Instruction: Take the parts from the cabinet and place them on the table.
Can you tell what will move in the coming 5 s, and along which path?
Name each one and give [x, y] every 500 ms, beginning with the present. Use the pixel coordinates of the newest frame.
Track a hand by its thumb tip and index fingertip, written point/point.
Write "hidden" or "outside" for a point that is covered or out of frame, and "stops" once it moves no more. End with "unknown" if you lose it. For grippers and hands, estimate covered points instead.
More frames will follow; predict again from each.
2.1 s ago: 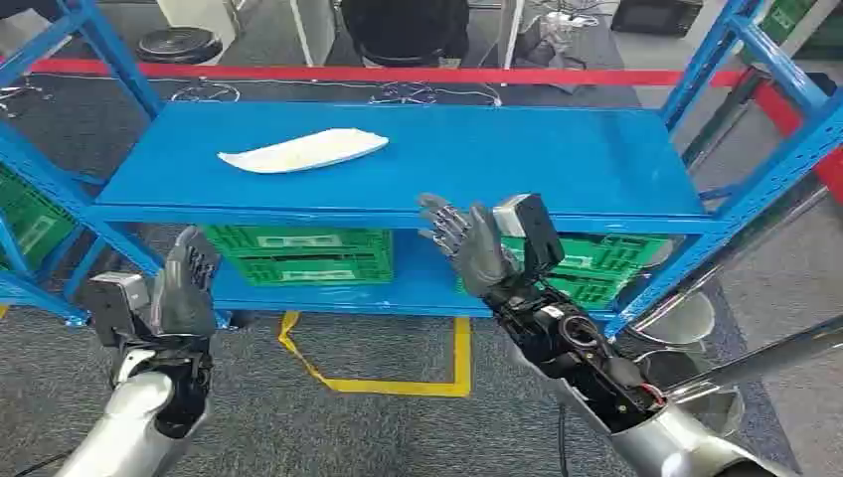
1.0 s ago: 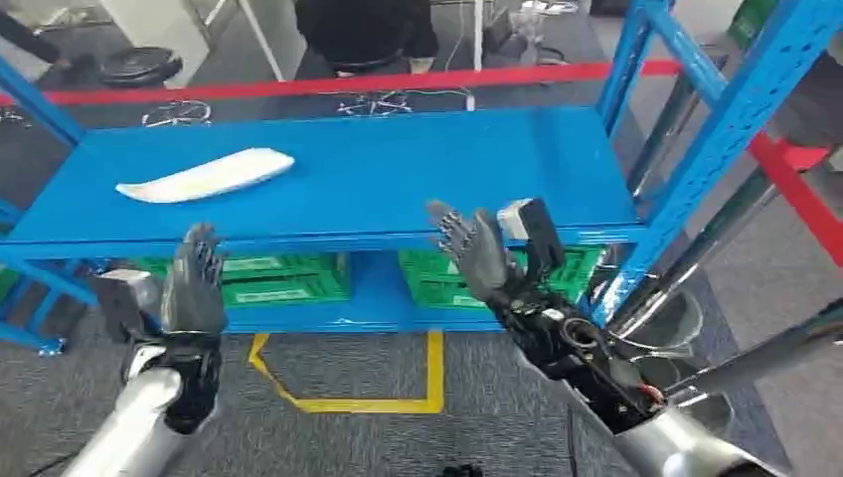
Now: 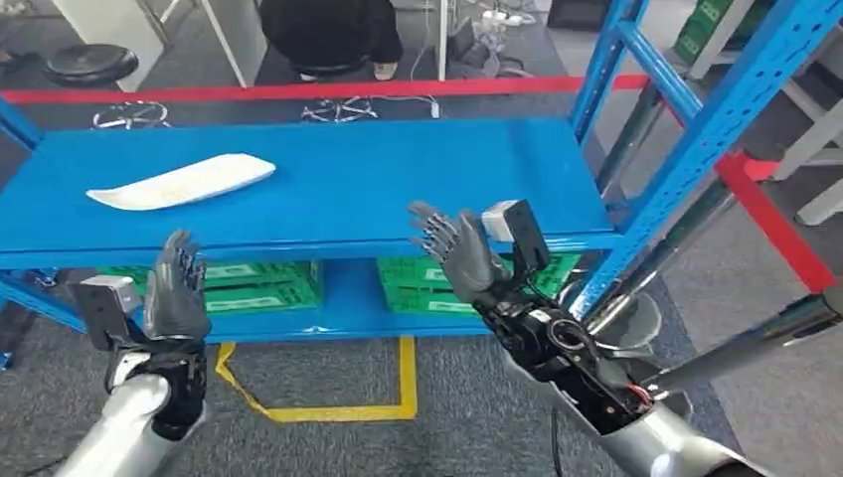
white curved plastic part: [184, 182] [200, 183] [226, 180] [219, 181] [216, 182] [213, 183] [213, 183] [207, 185] [196, 189] [184, 194] [184, 198]
left robot hand: [165, 253]/[180, 232] [174, 252]/[189, 231] [185, 249]/[199, 228] [186, 249]/[201, 227] [188, 247]/[204, 226] [188, 247]/[204, 226] [180, 250]/[197, 228] [175, 251]/[192, 229] stops
right robot hand: [465, 212]/[411, 206] [474, 209]/[419, 202] [482, 211]/[427, 202] [484, 210]/[430, 201] [489, 208]/[435, 201] [493, 207]/[438, 200] [493, 208]/[437, 201] [492, 209]/[435, 202] stops

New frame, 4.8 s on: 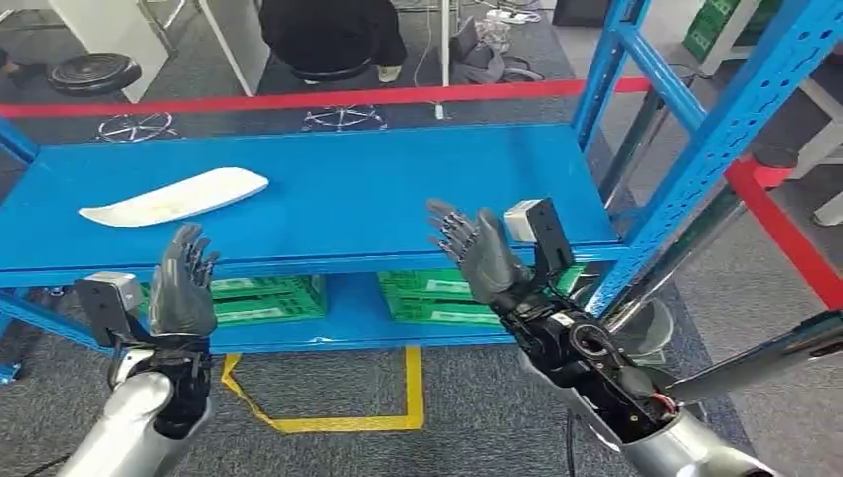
white curved plastic part: [177, 196] [196, 200] [163, 219] [173, 229] [178, 243] [182, 253] [218, 248] [268, 242] [317, 237] [333, 236] [349, 235]
right robot hand: [485, 211]/[429, 203] [487, 211]/[431, 203] [485, 208]/[429, 199] [483, 205]/[429, 195] [490, 205]/[437, 196] [473, 206]/[422, 195] [475, 206]/[424, 195] [483, 206]/[431, 196] [497, 204]/[441, 195] [470, 199]/[421, 191] [502, 198]/[495, 179]

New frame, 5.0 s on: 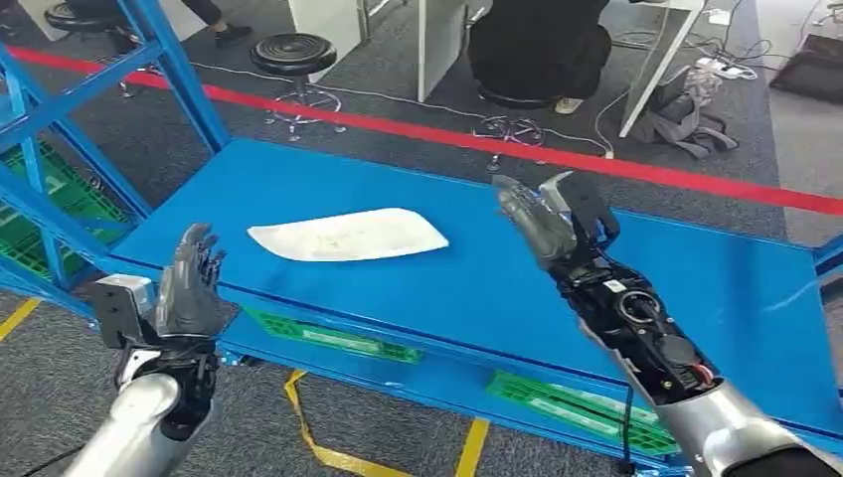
white curved plastic part: [349, 235] [343, 235] [339, 236] [339, 236] [340, 237] [351, 240] [365, 266] [361, 271] stops
left robot hand: [184, 249]/[200, 225] [167, 253]/[185, 229] [156, 254]/[175, 230] [149, 251]/[171, 227] [142, 250]/[165, 227] [141, 250]/[163, 226] [141, 252]/[162, 228] [142, 253]/[162, 229] [146, 252]/[167, 228] [149, 249]/[171, 226] [154, 249]/[174, 225]
right robot hand: [502, 198]/[495, 179] [471, 233]/[476, 187] [451, 262]/[455, 203] [445, 280]/[427, 224] [440, 293]/[406, 235] [447, 288]/[410, 230] [445, 275]/[410, 219] [429, 256]/[396, 199] [421, 257]/[390, 202] [413, 262]/[382, 208] [403, 268]/[376, 228]

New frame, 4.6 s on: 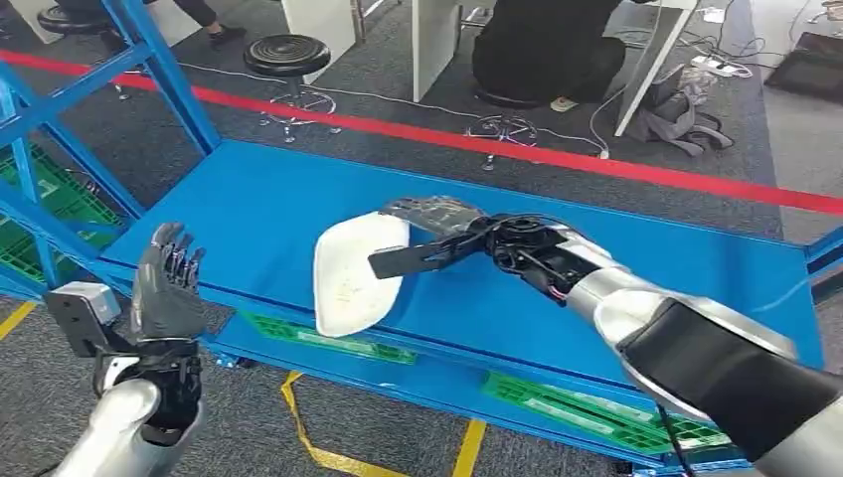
white curved plastic part: [358, 271] [353, 271] [348, 270] [345, 265] [344, 256] [342, 246] [352, 242] [353, 250] [340, 213] [361, 149] [376, 118]
right robot hand: [411, 264]/[381, 209] [401, 270]/[375, 233] [391, 276]/[370, 256] [384, 273]/[367, 258] [378, 263]/[365, 246] [373, 254]/[364, 235] [382, 254]/[373, 233] [379, 258]/[371, 240] [379, 220]/[377, 203] [406, 166]/[407, 146] [424, 147]/[432, 127]

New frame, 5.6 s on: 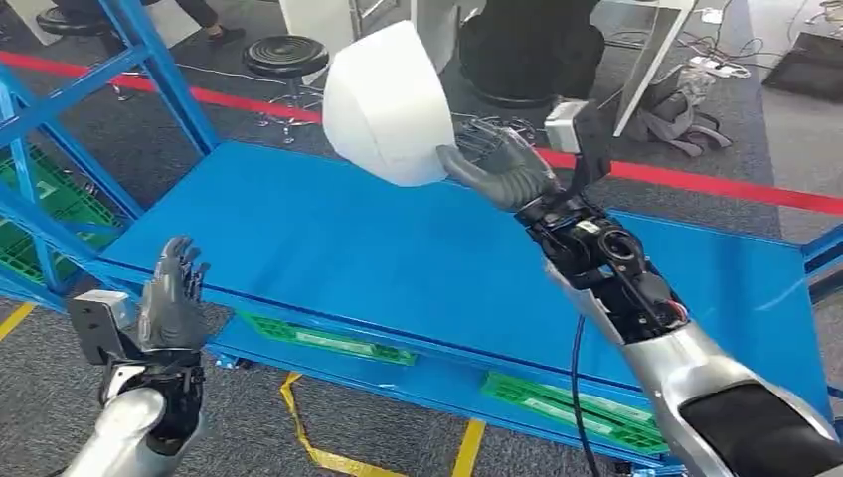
white curved plastic part: [387, 105] [399, 90] [407, 86] [408, 86] [410, 87] [412, 88] [411, 94] [410, 95] [410, 96] [394, 101] [404, 101]
left robot hand: [170, 261]/[179, 238] [212, 269]/[180, 238] [228, 273]/[175, 235] [230, 274]/[178, 235] [235, 273]/[182, 232] [236, 270]/[182, 229] [232, 268]/[178, 228] [231, 266]/[176, 226] [230, 265]/[174, 223] [220, 267]/[165, 226] [227, 265]/[170, 224]
right robot hand: [440, 149]/[450, 127] [462, 150]/[481, 120] [472, 161]/[498, 124] [474, 163]/[502, 125] [476, 164]/[504, 126] [478, 165]/[504, 127] [478, 169]/[499, 129] [478, 171]/[498, 131] [478, 173]/[498, 133] [468, 175]/[487, 135] [478, 175]/[497, 130]

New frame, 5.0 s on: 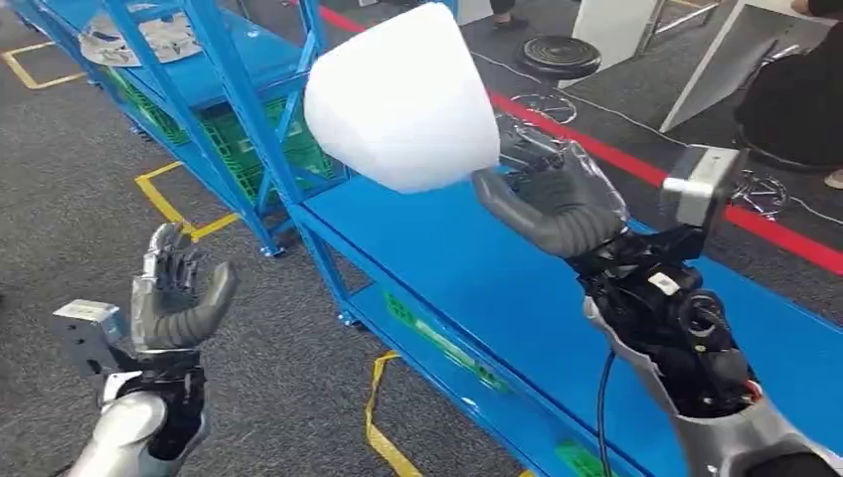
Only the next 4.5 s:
white curved plastic part: [404, 101] [412, 103] [420, 104] [387, 108] [431, 104] [411, 110] [418, 111] [411, 112] [423, 111] [411, 113]
left robot hand: [227, 265]/[170, 224] [233, 262]/[177, 221] [240, 260]/[183, 217] [220, 260]/[166, 217] [248, 250]/[198, 206] [235, 250]/[179, 208] [234, 248]/[179, 206] [222, 248]/[168, 206] [227, 246]/[172, 206] [220, 247]/[164, 206]
right robot hand: [478, 175]/[497, 130] [485, 177]/[506, 135] [491, 179]/[515, 140] [462, 178]/[482, 140] [498, 175]/[519, 140] [480, 177]/[499, 143] [484, 178]/[504, 143] [476, 179]/[496, 142] [486, 174]/[503, 142] [474, 174]/[492, 143]

